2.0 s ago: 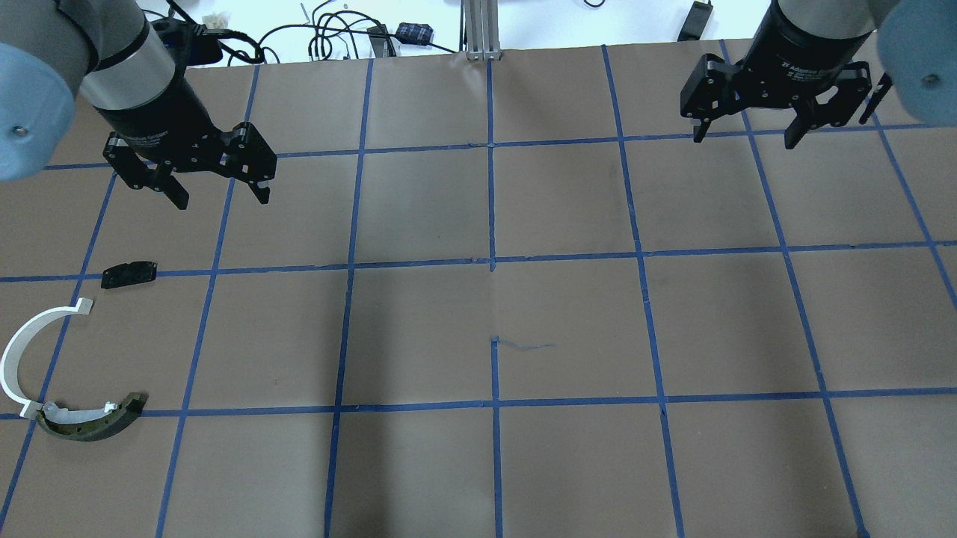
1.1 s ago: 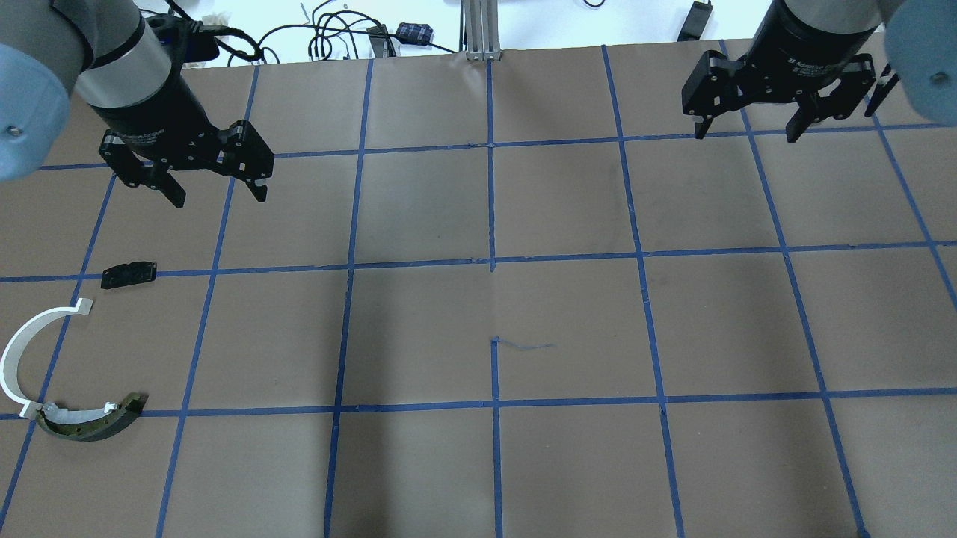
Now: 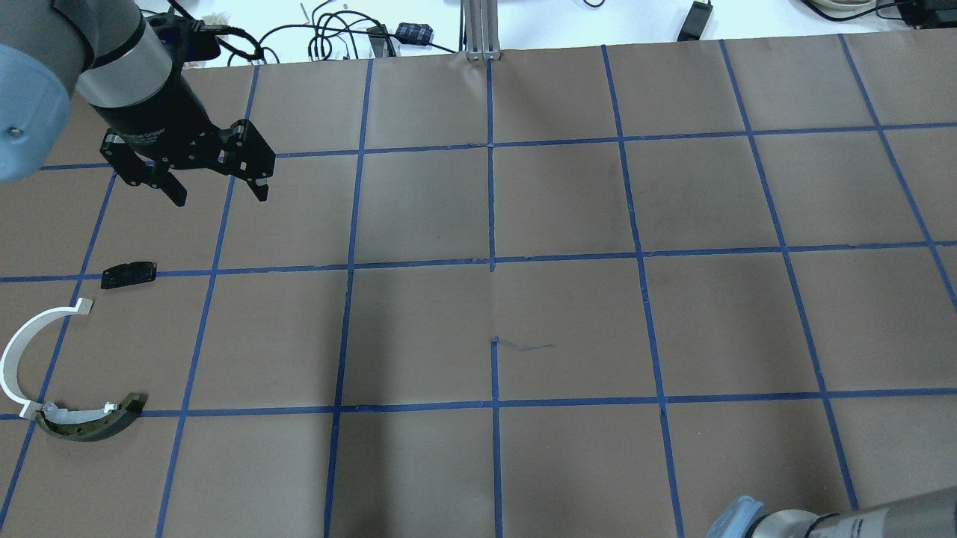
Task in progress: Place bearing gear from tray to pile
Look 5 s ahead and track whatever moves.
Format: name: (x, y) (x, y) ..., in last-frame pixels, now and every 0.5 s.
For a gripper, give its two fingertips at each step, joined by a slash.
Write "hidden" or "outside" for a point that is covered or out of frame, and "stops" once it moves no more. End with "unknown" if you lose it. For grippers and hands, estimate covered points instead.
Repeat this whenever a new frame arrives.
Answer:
small black bearing gear: hidden hidden hidden hidden hidden hidden hidden hidden (908, 220) (773, 204) (629, 219)
robot's right gripper: outside outside outside outside outside outside outside outside (952, 231)/(956, 217) (776, 198)/(786, 187) (635, 223)/(649, 215)

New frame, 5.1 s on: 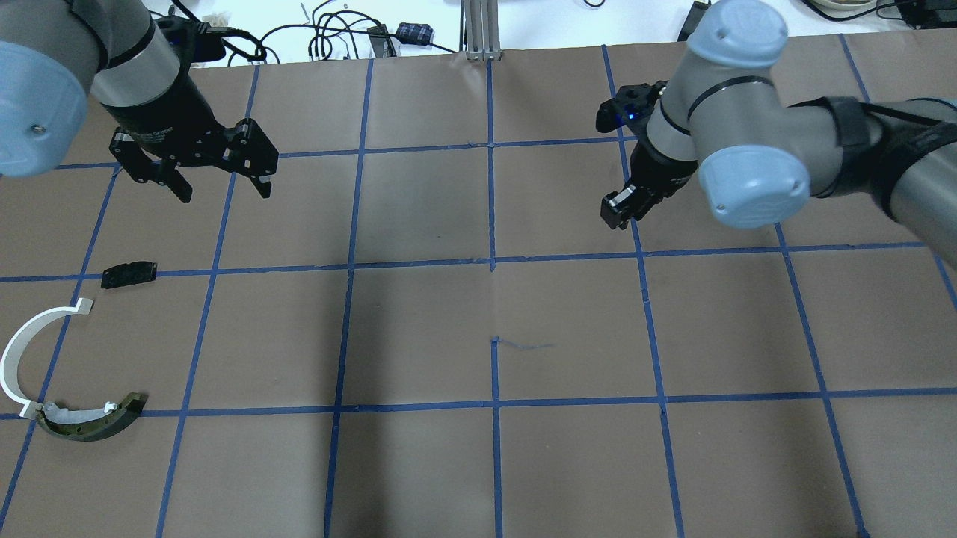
small black bearing gear: (615, 223) (524, 249) (489, 263) (489, 263) (489, 263) (489, 263) (489, 263) (489, 263) (489, 263) (478, 253) (438, 212)
robot's left gripper: (200, 203)/(271, 198) (199, 202)/(269, 197) (203, 206)/(272, 201) (250, 225)/(313, 221) (367, 225)/(422, 223) (445, 242)/(497, 243) (465, 253)/(515, 255) (469, 258)/(513, 260) (472, 260)/(509, 263) (484, 257)/(498, 259) (439, 214)/(453, 216)
robot's right gripper: (624, 226)/(638, 218) (530, 258)/(545, 253) (496, 268)/(515, 263) (551, 223)/(601, 204) (743, 189)/(801, 168) (939, 206)/outside outside outside outside outside outside

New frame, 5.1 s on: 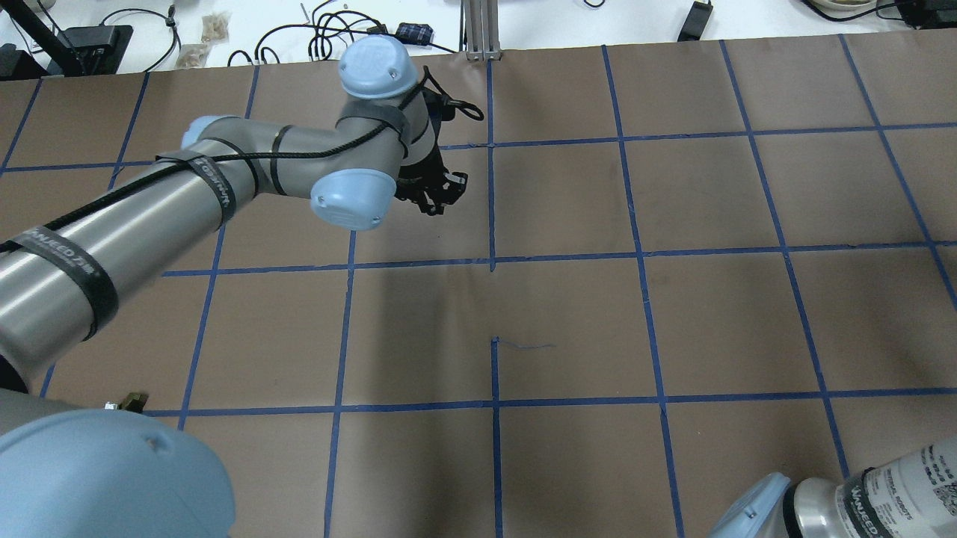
small black bearing gear: (434, 208) (334, 204) (189, 258) (75, 306) (84, 329) (95, 334) (106, 336) (115, 338) stops
small black bearing gear: hidden hidden hidden (790, 129) (575, 157) (522, 189) (487, 221) (458, 248) stops
robot's left gripper: (427, 210)/(441, 211) (301, 216)/(314, 216) (181, 268)/(195, 269) (80, 311)/(93, 312) (83, 336)/(95, 337) (118, 340)/(130, 339) (111, 329)/(129, 329) (110, 284)/(156, 288) (226, 239)/(274, 244) (339, 227)/(389, 234) (410, 233)/(460, 241)
robot's right gripper: outside outside outside (783, 124)/(806, 121) (568, 152)/(587, 151) (469, 215)/(484, 213) (456, 212)/(484, 207) (511, 152)/(578, 150) (633, 144)/(712, 141) (655, 153)/(734, 151) (659, 146)/(739, 143)

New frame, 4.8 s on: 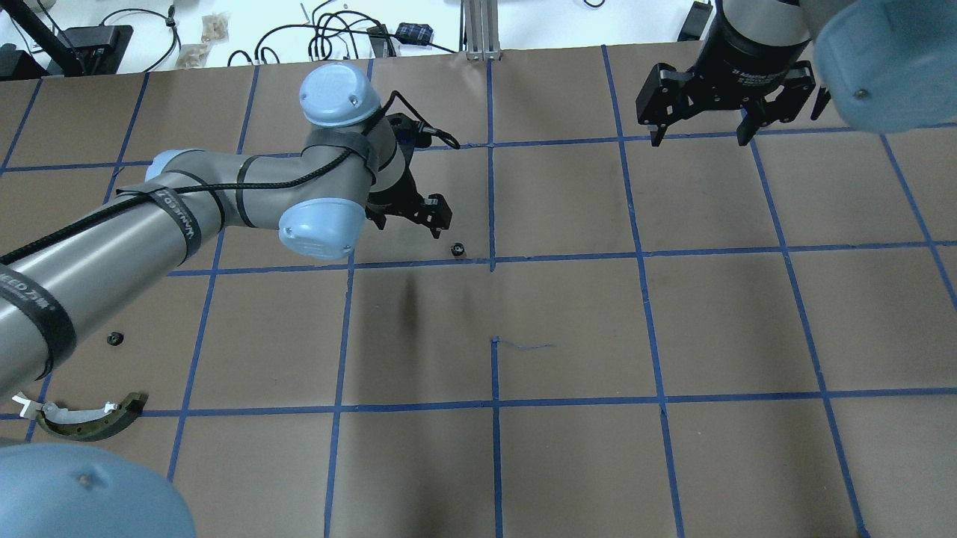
small black bearing gear: (458, 248) (458, 248) (458, 248) (454, 246) (439, 236) (387, 233) (267, 241) (177, 264) (118, 295) (120, 316) (132, 325)
robot's left gripper: (387, 228)/(437, 235) (424, 237)/(472, 246) (430, 243)/(476, 251) (439, 247)/(469, 252) (447, 243)/(460, 245) (394, 227)/(406, 228) (266, 238)/(280, 238) (179, 269)/(193, 271) (120, 301)/(133, 303) (124, 321)/(137, 322) (138, 328)/(150, 329)

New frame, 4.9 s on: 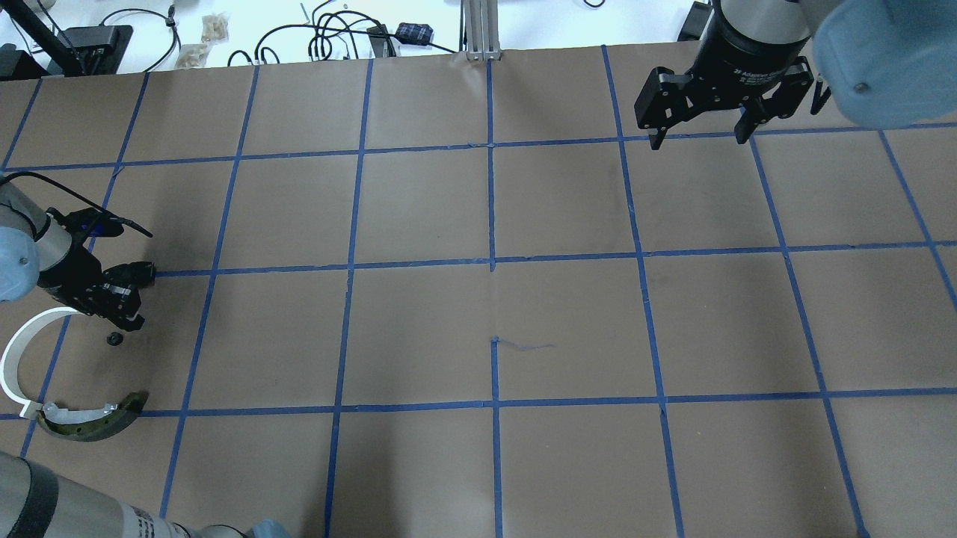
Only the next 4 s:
robot's left gripper: (137, 328)/(148, 328) (139, 330)/(150, 330) (136, 330)/(148, 330) (128, 329)/(153, 330) (96, 297)/(144, 295) (154, 207)/(210, 208) (202, 177)/(271, 175) (221, 201)/(293, 201) (209, 222)/(283, 223)

